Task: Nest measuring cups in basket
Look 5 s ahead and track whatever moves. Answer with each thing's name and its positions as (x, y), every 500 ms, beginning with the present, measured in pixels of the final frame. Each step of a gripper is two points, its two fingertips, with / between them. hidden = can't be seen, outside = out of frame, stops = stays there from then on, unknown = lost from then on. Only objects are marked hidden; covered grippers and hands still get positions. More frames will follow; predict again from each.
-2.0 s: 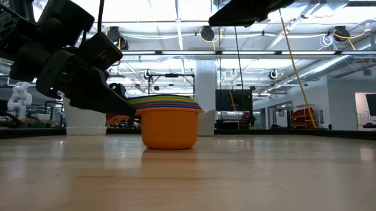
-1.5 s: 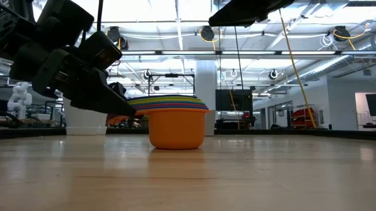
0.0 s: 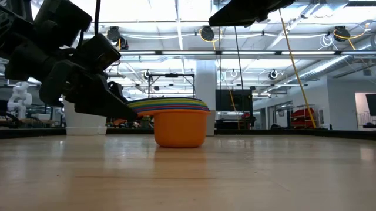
stack of nested colorful measuring cups: (173, 120) (173, 120) (173, 120) (174, 120) (174, 120) (175, 120) (178, 117) (184, 105) (188, 92) (191, 84) (192, 77)
robot's left gripper: (142, 118)/(137, 118) (143, 118)/(136, 118) (148, 114)/(143, 113) (149, 125)/(144, 126) (150, 124)/(146, 125) (151, 123)/(148, 124) (155, 117)/(152, 119) (161, 115)/(159, 116) (169, 96)/(167, 96) (181, 92)/(180, 92) (179, 81)/(179, 81)
robot's right gripper: (210, 22)/(210, 24) (210, 22)/(210, 24) (210, 21)/(210, 23) (210, 21)/(210, 24) (210, 21)/(210, 24) (210, 21)/(210, 24) (212, 21)/(212, 23) (215, 23)/(215, 25) (231, 30)/(231, 32) (233, 37)/(234, 38) (234, 35)/(234, 35)

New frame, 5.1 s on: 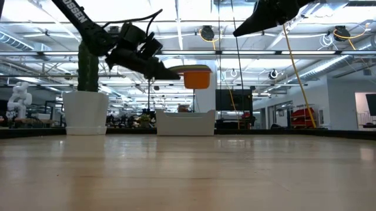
stack of nested colorful measuring cups: (192, 76) (192, 89) (194, 101) (195, 102) (191, 112) (190, 115) (189, 116) (188, 120) (189, 123) stops
robot's left gripper: (179, 79)/(180, 80) (181, 88)/(181, 88) (182, 102)/(182, 102) (185, 99)/(185, 99) (182, 110)/(183, 111) (180, 115)/(180, 115) (180, 116)/(181, 116) (179, 116)/(180, 117) (178, 114)/(180, 116) (177, 85)/(179, 84) (166, 61)/(166, 58)
robot's right gripper: (234, 34)/(234, 34) (235, 31)/(235, 31) (234, 33)/(235, 33) (236, 40)/(236, 39) (241, 31)/(241, 31) stops

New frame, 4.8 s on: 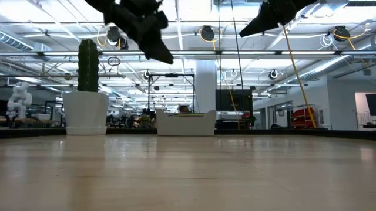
robot's left gripper: (174, 65)/(174, 62) (142, 53)/(142, 51) (117, 54)/(116, 52) (107, 68)/(105, 66) (105, 73)/(102, 71) (104, 73)/(101, 71) (100, 71)/(97, 68) (100, 72)/(96, 69) (99, 74)/(95, 72) stops
robot's right gripper: (241, 33)/(241, 32) (240, 36)/(240, 36) (238, 39)/(238, 39) (246, 66)/(246, 66) (265, 81)/(265, 81) (285, 67)/(285, 67) (290, 57)/(290, 57) (296, 44)/(296, 44) (301, 35)/(301, 35) (298, 54)/(298, 54) (299, 55)/(299, 55)

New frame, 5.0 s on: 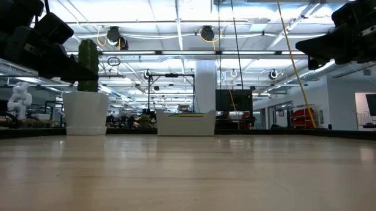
robot's left gripper: (98, 77)/(94, 75) (96, 75)/(92, 73) (91, 71)/(87, 69) (93, 54)/(89, 52) stops

